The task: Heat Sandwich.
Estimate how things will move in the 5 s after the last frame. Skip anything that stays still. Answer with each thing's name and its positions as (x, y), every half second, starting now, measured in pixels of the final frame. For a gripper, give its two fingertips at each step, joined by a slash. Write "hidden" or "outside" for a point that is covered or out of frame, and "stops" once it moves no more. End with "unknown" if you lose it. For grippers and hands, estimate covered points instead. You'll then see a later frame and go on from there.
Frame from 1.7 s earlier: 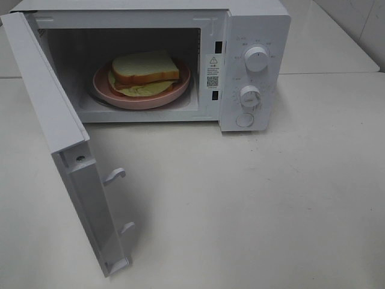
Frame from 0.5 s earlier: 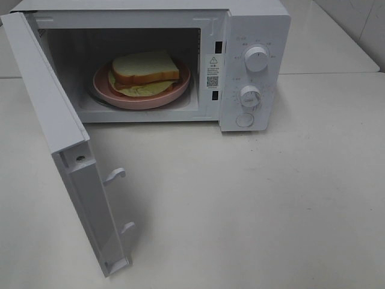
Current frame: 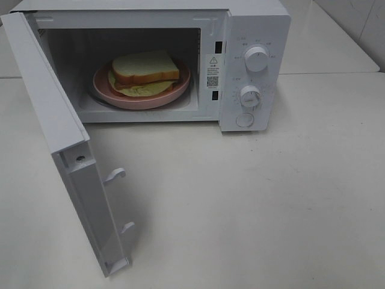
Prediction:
white microwave door: (65, 137) (65, 137) (65, 137) (65, 137) (65, 137) (65, 137) (65, 137) (65, 137) (68, 137) (89, 123) (121, 92)
left gripper: outside outside outside outside outside outside outside outside outside (56, 89)/(21, 84) (121, 72)/(78, 68)

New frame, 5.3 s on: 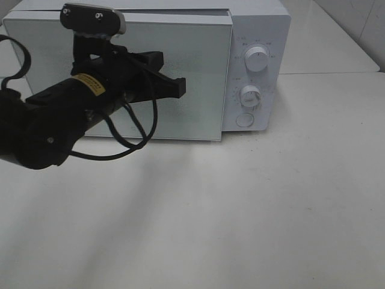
left gripper: (161, 58)/(115, 57) (186, 51)/(140, 51) (184, 52)/(138, 51) (182, 53)/(136, 52) (181, 61)/(138, 58) (184, 98)/(155, 83) (187, 136)/(171, 109) outside outside outside outside

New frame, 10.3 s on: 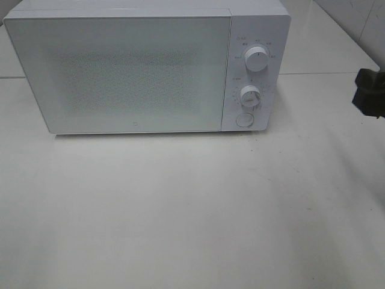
right gripper: (360, 75)/(384, 77) (314, 99)/(356, 99) (268, 112)/(318, 112) (257, 111)/(308, 110) (244, 110)/(294, 110) (239, 96)/(281, 96) (231, 94)/(272, 95) (237, 96)/(264, 96) (240, 97)/(260, 97) (240, 95)/(260, 98) (242, 91)/(259, 103)

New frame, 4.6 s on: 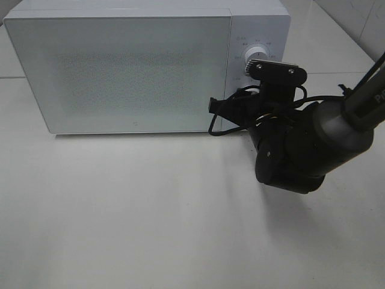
right gripper: (240, 95)/(260, 99) (242, 90)/(258, 104) (248, 87)/(252, 107) (253, 87)/(247, 107) (253, 87)/(248, 107) (253, 86)/(248, 109) (254, 80)/(248, 119) (261, 81)/(258, 130) (259, 92)/(273, 138) (236, 131)/(260, 143) (231, 206)/(243, 177)

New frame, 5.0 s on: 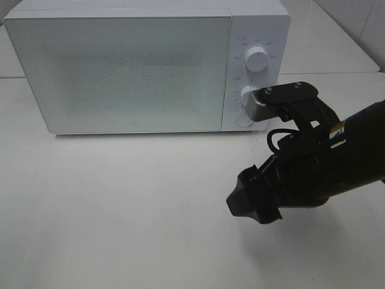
right gripper: (231, 206)/(243, 177) (288, 240)/(292, 207) (355, 215)/(376, 232) outside outside outside outside outside outside outside (374, 46)/(384, 53)

